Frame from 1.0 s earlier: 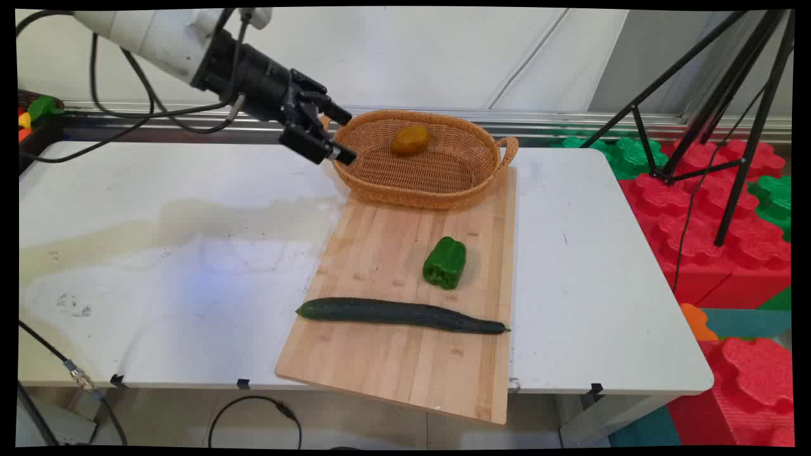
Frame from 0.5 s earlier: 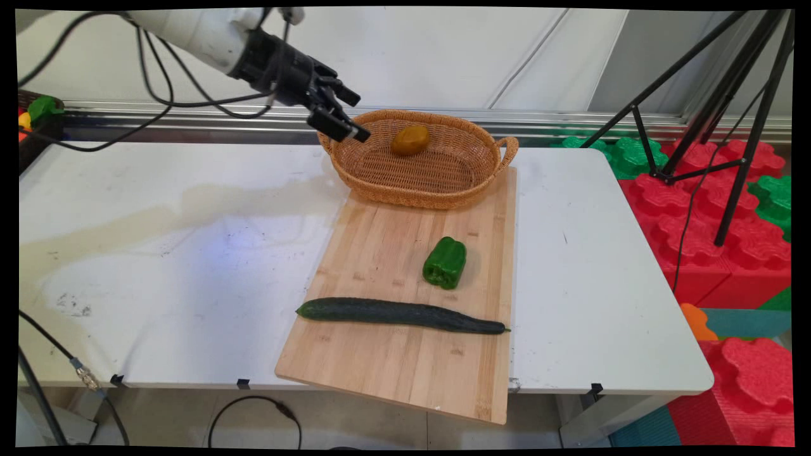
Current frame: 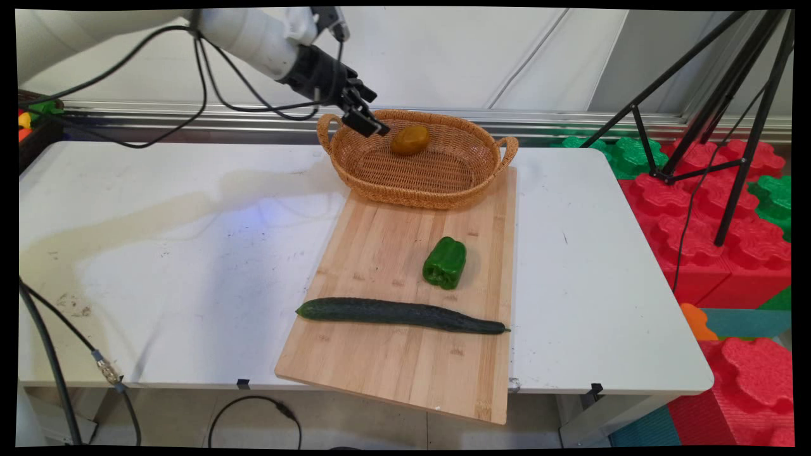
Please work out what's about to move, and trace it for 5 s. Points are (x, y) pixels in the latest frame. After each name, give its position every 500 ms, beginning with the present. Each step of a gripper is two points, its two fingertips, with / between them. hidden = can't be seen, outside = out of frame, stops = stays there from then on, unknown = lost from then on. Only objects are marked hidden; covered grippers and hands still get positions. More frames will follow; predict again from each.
yellow-brown potato: (409, 139) (409, 139) (409, 139) (409, 139) (411, 139) (415, 136) (409, 129) (398, 127) (384, 129) (370, 131) (365, 156)
black robot gripper: (387, 132)/(374, 96) (396, 140)/(385, 106) (405, 148)/(395, 117) (412, 157)/(402, 124) (418, 158)/(406, 128) (418, 152)/(408, 129) (413, 144)/(402, 120) (401, 143)/(390, 117) (386, 146)/(375, 117) (370, 150)/(360, 117) (365, 174)/(355, 140)

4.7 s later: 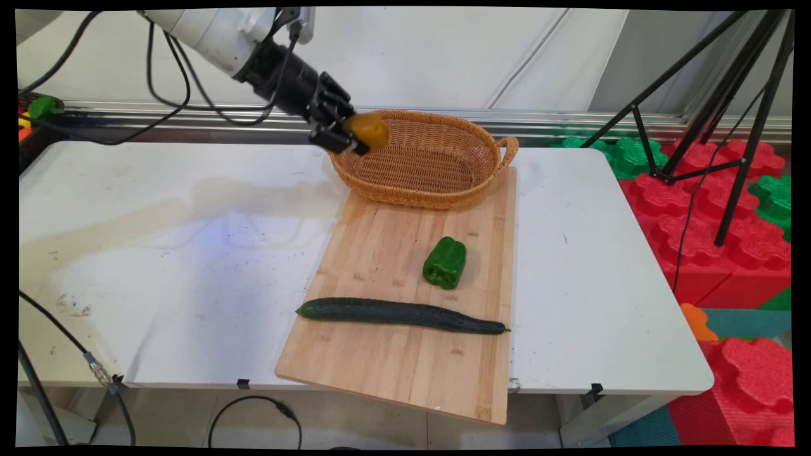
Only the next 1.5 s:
yellow-brown potato: (365, 132) (365, 168) (365, 204) (365, 238)
black robot gripper: (365, 151)/(355, 117) (365, 186)/(355, 152) (364, 222)/(356, 187) (364, 255)/(356, 220)

